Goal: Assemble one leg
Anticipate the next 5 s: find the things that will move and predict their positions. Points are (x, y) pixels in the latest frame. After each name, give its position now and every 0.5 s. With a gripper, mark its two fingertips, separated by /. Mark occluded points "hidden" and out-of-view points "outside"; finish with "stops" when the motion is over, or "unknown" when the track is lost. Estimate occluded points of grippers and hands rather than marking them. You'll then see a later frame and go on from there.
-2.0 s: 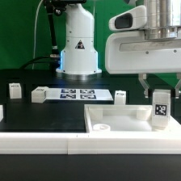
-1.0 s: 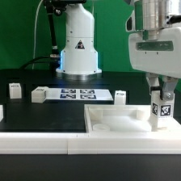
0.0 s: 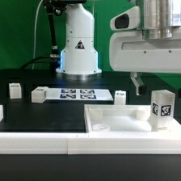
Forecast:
gripper: (146, 95)/(179, 98) (144, 96)/(179, 97) (148, 97)/outside (157, 97)/(173, 97) (157, 96)/(173, 98) (164, 95)/(171, 99) (160, 94)/(171, 100) (152, 96)/(179, 103) (145, 98)/outside (143, 100)/(179, 101) (153, 100)/(170, 101)

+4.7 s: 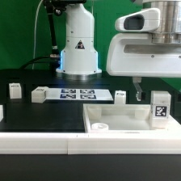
gripper: (146, 100)/(176, 101) (153, 100)/(169, 101) (155, 100)/(170, 103) (156, 100)/(166, 103) (158, 100)/(162, 103) (154, 98)/(166, 105) (150, 99)/(179, 105) (145, 101)/outside (144, 100)/outside (154, 101)/(171, 102) (153, 101)/(169, 102)

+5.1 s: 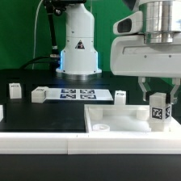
gripper: (153, 101)/(169, 102) (155, 100)/(166, 103) (157, 100)/(162, 103) (159, 100)/(161, 103) (157, 99)/(164, 105) (148, 100)/(174, 104) (144, 100)/(179, 101) (143, 103)/(179, 104) (152, 103)/(169, 104) (151, 103)/(167, 104) (156, 102)/(169, 105)

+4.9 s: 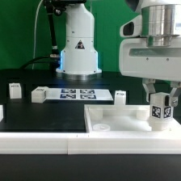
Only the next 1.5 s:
gripper: (155, 103)/(169, 105) (159, 102)/(167, 105) (162, 102)/(162, 105) (161, 101)/(161, 107)

